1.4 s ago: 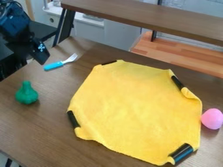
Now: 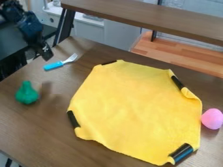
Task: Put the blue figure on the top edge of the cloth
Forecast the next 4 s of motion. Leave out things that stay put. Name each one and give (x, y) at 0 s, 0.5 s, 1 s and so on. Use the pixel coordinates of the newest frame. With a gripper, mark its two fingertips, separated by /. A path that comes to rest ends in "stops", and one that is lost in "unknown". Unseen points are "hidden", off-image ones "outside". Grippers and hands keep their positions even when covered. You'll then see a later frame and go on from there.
white fork with blue handle: (61, 63) (61, 63) (61, 63) (60, 63) (64, 57) (79, 57) (92, 63) (104, 70) (116, 76)
black robot gripper: (49, 59)/(39, 51) (52, 65)/(43, 56) (59, 66)/(50, 58) (57, 66)/(53, 62) (60, 61)/(58, 58) (74, 61)/(71, 58) (86, 66)/(81, 61) (95, 71)/(89, 64) (105, 75)/(96, 67)

